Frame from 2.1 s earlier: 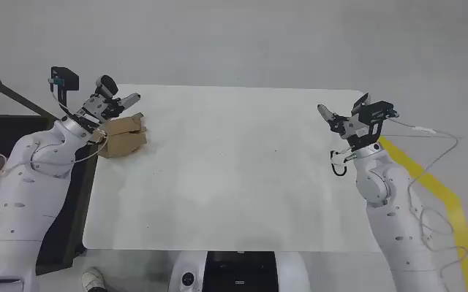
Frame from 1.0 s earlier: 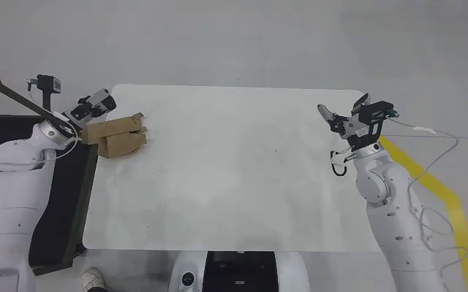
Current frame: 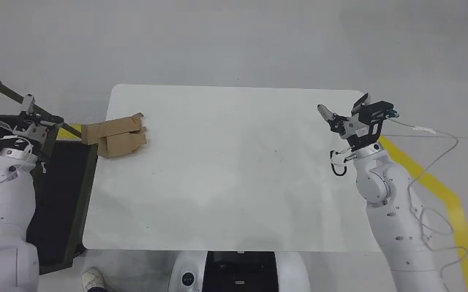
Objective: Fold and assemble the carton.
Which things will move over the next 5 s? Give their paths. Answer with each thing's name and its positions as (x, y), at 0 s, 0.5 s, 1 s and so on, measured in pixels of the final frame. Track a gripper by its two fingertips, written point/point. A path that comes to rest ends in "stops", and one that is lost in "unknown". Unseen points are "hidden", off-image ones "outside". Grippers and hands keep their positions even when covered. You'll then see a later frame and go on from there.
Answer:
brown cardboard carton: (117, 136) (117, 136) (117, 136) (118, 135) (119, 122) (134, 98) (180, 93) (219, 108) (222, 110) (223, 111) (225, 116)
robot's left gripper: (57, 116)/(29, 95) (67, 140)/(50, 115) (85, 148)/(79, 122) (91, 139)/(89, 126) (84, 111)/(84, 111) (101, 74)/(101, 73) (159, 64)/(159, 64) (207, 80)/(207, 80) (209, 81)/(209, 80) (209, 81)/(209, 80) (214, 85)/(214, 85)
robot's right gripper: (316, 108)/(357, 94) (316, 108)/(357, 94) (316, 108)/(357, 94) (316, 108)/(357, 94) (316, 108)/(357, 94) (316, 108)/(357, 94) (316, 108)/(357, 94) (316, 108)/(357, 94) (316, 108)/(357, 94) (316, 108)/(357, 94) (301, 121)/(334, 104)

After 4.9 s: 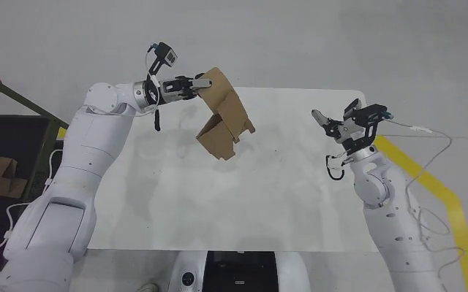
brown cardboard carton: (225, 114) (226, 122) (227, 119) (229, 128) (230, 133) (226, 138) (245, 113) (246, 104) (247, 95) (249, 86) (241, 96)
robot's left gripper: (212, 84)/(212, 83) (220, 93)/(220, 93) (219, 87)/(218, 87) (227, 96)/(227, 96) (227, 98)/(226, 97) (225, 104)/(221, 96) (211, 94)/(197, 75) (218, 94)/(210, 85) (229, 105)/(223, 94) (236, 103)/(234, 96) (231, 98)/(231, 98)
robot's right gripper: (310, 113)/(347, 100) (272, 149)/(286, 127) (269, 148)/(275, 131) (257, 151)/(256, 135) (254, 155)/(246, 140) (245, 151)/(245, 151) (262, 128)/(262, 128) (266, 109)/(266, 109) (264, 103)/(264, 103) (254, 106)/(254, 106) (265, 102)/(262, 105)

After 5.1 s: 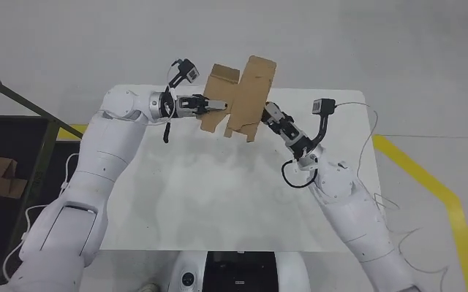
brown cardboard carton: (240, 99) (238, 124) (238, 132) (243, 122) (263, 101) (258, 102) (255, 103) (253, 104) (250, 102) (227, 112) (225, 125)
robot's left gripper: (228, 106)/(228, 106) (225, 131)/(225, 131) (223, 138)/(223, 138) (220, 122)/(220, 119) (213, 96)/(195, 84) (223, 94)/(216, 83) (226, 95)/(223, 87) (227, 91)/(227, 89) (224, 88)/(224, 88) (207, 93)/(207, 93) (208, 105)/(208, 105)
robot's right gripper: (268, 105)/(263, 107) (267, 121)/(259, 127) (261, 123)/(256, 126) (261, 119)/(261, 119) (280, 106)/(280, 106) (269, 111)/(269, 111) (266, 111)/(266, 111) (265, 113)/(265, 113) (273, 110)/(269, 112) (280, 126)/(273, 123) (271, 149)/(261, 141)

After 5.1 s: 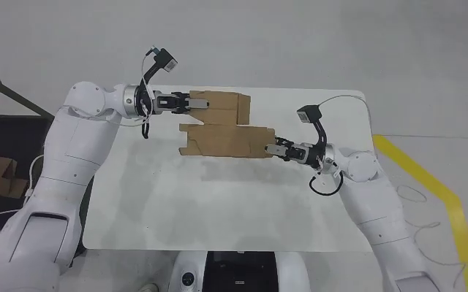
brown cardboard carton: (224, 127) (229, 126) (232, 126) (235, 125) (237, 124) (236, 125) (233, 126) (233, 125) (232, 122) (230, 123) (231, 129)
robot's left gripper: (210, 105)/(210, 105) (216, 106)/(216, 106) (218, 107)/(218, 107) (213, 102)/(211, 98) (205, 100)/(192, 91) (207, 100)/(191, 92) (210, 102)/(198, 94) (214, 106)/(209, 101) (214, 103)/(214, 103) (212, 102)/(212, 102) (214, 110)/(214, 110)
robot's right gripper: (268, 150)/(259, 142) (257, 147)/(254, 143) (252, 145)/(252, 145) (255, 142)/(255, 142) (257, 140)/(257, 140) (253, 141)/(253, 141) (253, 143)/(253, 143) (252, 142)/(252, 142) (252, 141)/(252, 141) (272, 128)/(272, 124) (276, 141)/(261, 127)

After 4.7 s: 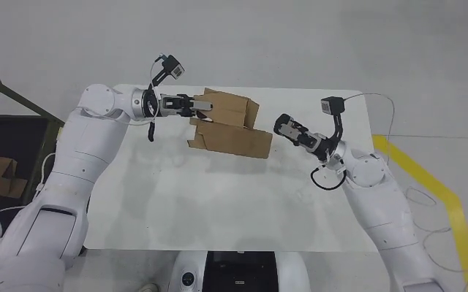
brown cardboard carton: (230, 125) (232, 131) (233, 137) (235, 137) (237, 135) (238, 133) (239, 131) (239, 131) (236, 133) (236, 134) (238, 130)
robot's left gripper: (214, 107)/(214, 107) (218, 115)/(218, 115) (222, 121)/(222, 121) (224, 120)/(224, 120) (224, 123)/(224, 123) (224, 123)/(224, 123) (223, 122)/(223, 121) (220, 117)/(210, 110) (228, 125)/(214, 119) (227, 121)/(216, 115) (216, 116)/(201, 108)
robot's right gripper: (281, 129)/(274, 121) (267, 142)/(253, 128) (261, 136)/(249, 128) (269, 126)/(245, 128) (264, 126)/(244, 128) (246, 128)/(243, 128) (244, 126)/(244, 126) (242, 126)/(242, 126) (236, 129)/(236, 129) (235, 129)/(235, 129) (240, 127)/(240, 127)

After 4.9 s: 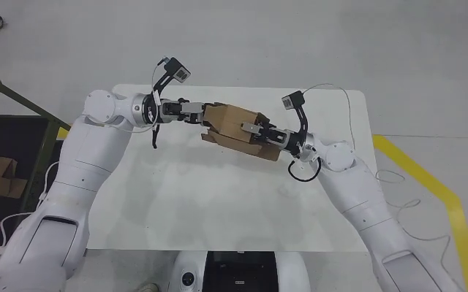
brown cardboard carton: (238, 130) (238, 129) (238, 129) (238, 128) (242, 121) (245, 112) (248, 107) (249, 109) (244, 115) (235, 119) (233, 121)
robot's left gripper: (217, 116)/(202, 108) (213, 112)/(199, 104) (218, 118)/(206, 110) (218, 122)/(206, 115) (219, 125)/(205, 119) (225, 129)/(213, 122) (228, 123)/(216, 114) (213, 109)/(199, 99) (207, 108)/(195, 97) (212, 110)/(192, 97) (218, 114)/(198, 101)
robot's right gripper: (241, 125)/(241, 125) (230, 140)/(230, 140) (227, 142)/(227, 142) (240, 126)/(239, 126) (245, 115)/(245, 115) (250, 106)/(250, 106) (246, 111)/(246, 111) (252, 108)/(252, 108) (249, 113)/(248, 113) (241, 119)/(240, 119) (237, 122)/(237, 122)

